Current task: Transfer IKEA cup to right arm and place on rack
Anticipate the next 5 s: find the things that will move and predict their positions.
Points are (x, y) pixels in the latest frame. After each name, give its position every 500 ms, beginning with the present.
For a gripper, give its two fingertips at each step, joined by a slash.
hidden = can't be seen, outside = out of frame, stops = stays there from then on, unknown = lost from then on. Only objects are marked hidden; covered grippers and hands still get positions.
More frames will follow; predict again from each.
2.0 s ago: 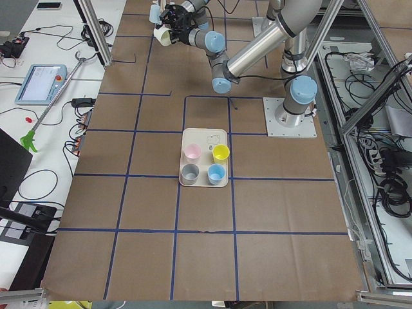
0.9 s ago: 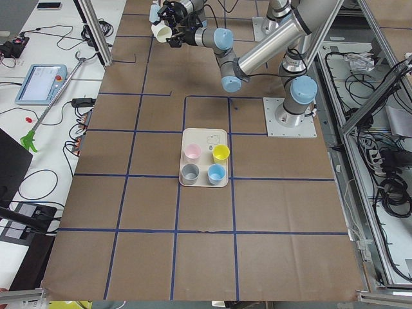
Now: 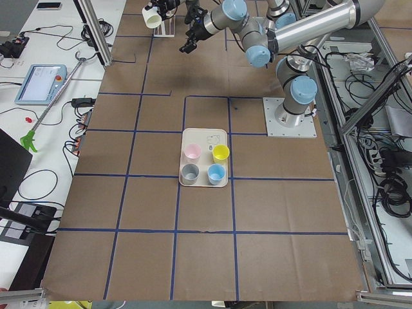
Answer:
cream plastic cup: (152, 17) (147, 7) hidden hidden hidden hidden hidden hidden hidden (155, 1) (155, 2)
robot's left gripper: (181, 51)/(186, 36) (183, 48)/(186, 31) (186, 43)/(188, 30) (191, 50)/(193, 37) stops
robot's right gripper: (146, 10)/(149, 21) (144, 1)/(144, 7) outside outside outside outside outside outside outside stops

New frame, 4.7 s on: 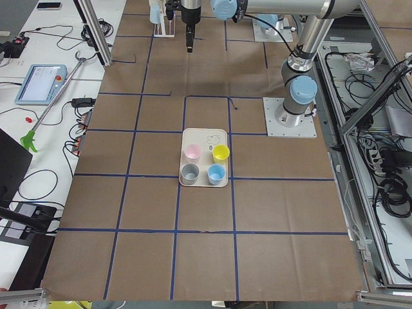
robot's right gripper: outside outside outside outside outside outside outside outside outside outside (209, 0)/outside

